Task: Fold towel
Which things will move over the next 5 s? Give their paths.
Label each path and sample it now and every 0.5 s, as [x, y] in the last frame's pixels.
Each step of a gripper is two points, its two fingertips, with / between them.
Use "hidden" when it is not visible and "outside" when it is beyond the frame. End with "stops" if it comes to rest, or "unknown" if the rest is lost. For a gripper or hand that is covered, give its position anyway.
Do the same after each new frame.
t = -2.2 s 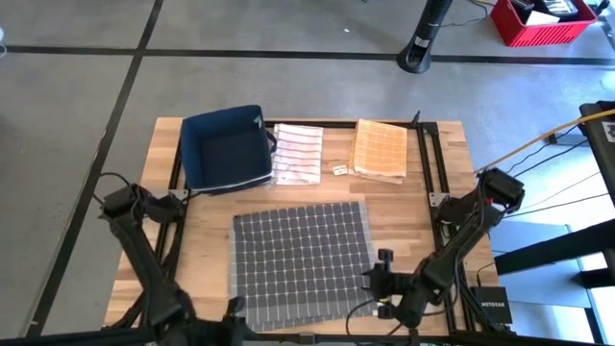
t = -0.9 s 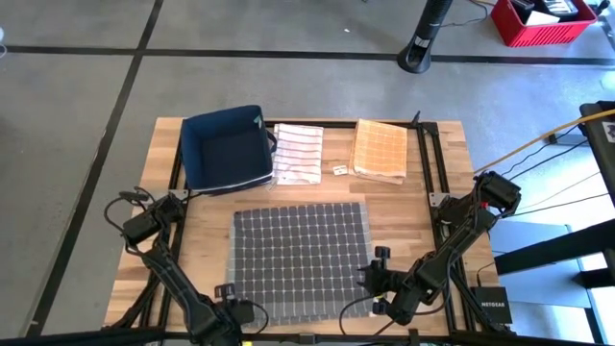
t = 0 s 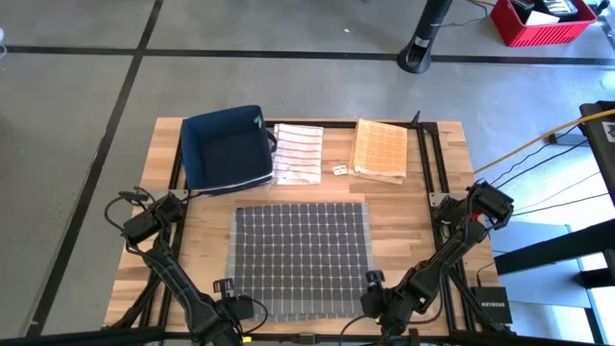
gray checkered towel: [300, 261] [300, 261] [300, 262] [300, 262] [300, 261] [300, 261] [299, 263] [297, 265] [292, 275] [294, 278] [296, 281]
robot's left gripper: [235, 308]/[236, 310] [235, 308]/[236, 310] [235, 309]/[235, 311] [234, 309]/[235, 311] [238, 302]/[239, 312] [235, 302]/[236, 312] [233, 304]/[234, 307] [219, 299]/[219, 299] [205, 311]/[205, 311] [208, 320]/[208, 322] [209, 311]/[210, 320]
robot's right gripper: [366, 315]/[363, 303] [365, 312]/[363, 300] [365, 305]/[365, 305] [366, 303]/[366, 302] [365, 302]/[365, 302] [365, 302]/[365, 301] [365, 302]/[365, 301] [365, 309]/[364, 308] [358, 326]/[358, 325] [359, 338]/[359, 337] [376, 344]/[372, 332]

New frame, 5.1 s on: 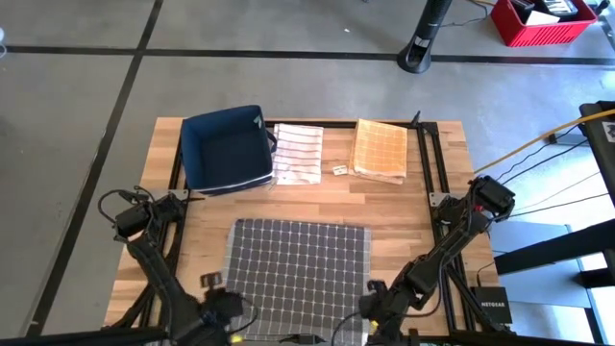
gray checkered towel: [297, 282] [300, 281] [319, 274] [321, 273] [320, 273] [318, 272] [316, 272] [317, 274] [323, 275] stops
robot's left gripper: [224, 299]/[226, 308] [240, 243]/[243, 249] [252, 238]/[257, 244] [256, 217]/[261, 222] [254, 213]/[258, 217] [255, 213]/[256, 214] [242, 216]/[242, 216] [255, 217]/[260, 222] [261, 216]/[265, 223] [252, 215]/[256, 222] [250, 216]/[254, 222]
robot's right gripper: [374, 336]/[370, 321] [351, 268]/[351, 256] [372, 257]/[371, 244] [344, 256]/[346, 244] [348, 259]/[349, 247] [348, 260]/[349, 248] [349, 262]/[351, 251] [349, 264]/[350, 252] [350, 266]/[350, 254] [317, 234]/[318, 222] [309, 222]/[310, 212]

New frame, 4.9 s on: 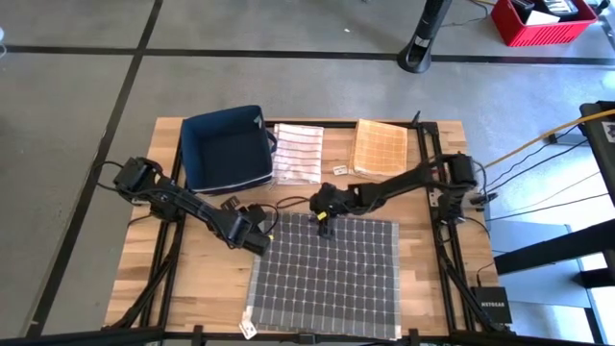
gray checkered towel: [326, 276] [324, 276] [325, 279] [334, 293] [335, 292] [336, 292] [335, 290] stops
robot's left gripper: [250, 216]/[254, 222] [252, 217]/[256, 223] [253, 214]/[257, 220] [275, 225]/[279, 232] [300, 266]/[302, 274] [300, 295]/[302, 303] [286, 304]/[287, 312] [307, 284]/[309, 292] [301, 299]/[303, 307] [306, 289]/[306, 298] [307, 291]/[307, 300]
robot's right gripper: [311, 221]/[312, 210] [300, 227]/[301, 218] [304, 233]/[304, 233] [325, 280]/[325, 279] [324, 269]/[324, 269] [325, 267]/[325, 267] [328, 263]/[328, 263] stops

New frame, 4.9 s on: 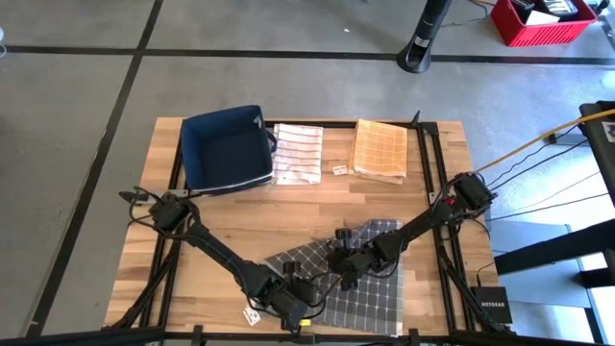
robot's left gripper: [307, 292]/[307, 301] [308, 292]/[308, 301] [308, 295]/[308, 295] [291, 278]/[291, 278] [290, 279]/[290, 280] [299, 295]/[300, 302] [309, 281]/[311, 286] [273, 252]/[274, 253] [312, 281]/[311, 282] [266, 255]/[266, 255] [304, 263]/[304, 263]

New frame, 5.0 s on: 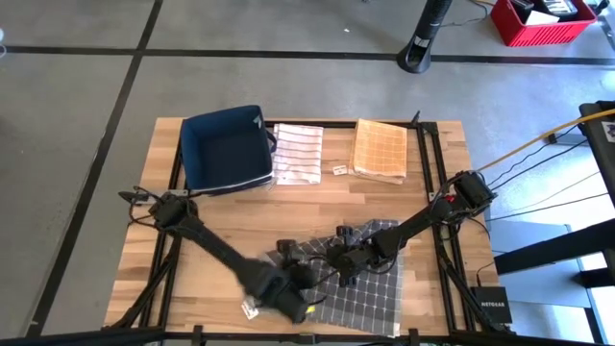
gray checkered towel: [332, 284] [332, 284] [336, 277] [331, 251] [326, 238] [326, 239] [332, 256] [334, 261] [334, 266] stops
robot's left gripper: [304, 263]/[304, 263] [265, 265]/[265, 265] [269, 258]/[269, 258] [274, 249]/[274, 249] [279, 249]/[279, 249] [284, 263]/[284, 263] [287, 267]/[287, 267] [295, 242]/[295, 242] [293, 232]/[293, 232] [277, 213]/[277, 213] [282, 221]/[282, 222]
robot's right gripper: [330, 257]/[330, 257] [330, 257]/[330, 257] [326, 246]/[326, 246] [319, 187]/[320, 186] [321, 181]/[326, 173] [319, 251]/[320, 238] [333, 290]/[331, 277] [328, 281]/[326, 267] [332, 283]/[330, 270] stops

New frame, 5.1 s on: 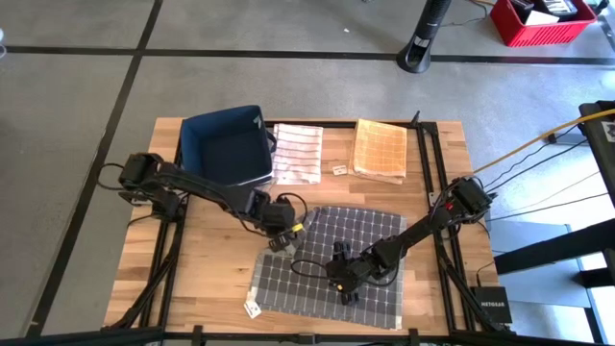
gray checkered towel: [334, 267] [334, 267] [333, 266] [331, 263] [329, 260] [338, 259] [350, 257] [341, 260] [328, 263] stops
robot's left gripper: [281, 225]/[282, 228] [282, 231]/[286, 239] [285, 235]/[285, 236] [268, 208]/[268, 208] [265, 200]/[266, 202] [272, 218]/[274, 226] [292, 263]/[294, 272] [268, 271]/[270, 279] [264, 276]/[266, 285] [265, 275]/[267, 284] [262, 262]/[264, 272]
robot's right gripper: [333, 284]/[331, 271] [333, 284]/[331, 271] [332, 284]/[331, 271] [333, 284]/[331, 271] [332, 285]/[330, 271] [343, 283]/[340, 269] [371, 283]/[369, 269] [377, 275]/[376, 262] [377, 253]/[375, 240] [386, 249]/[384, 237] [385, 250]/[383, 238]

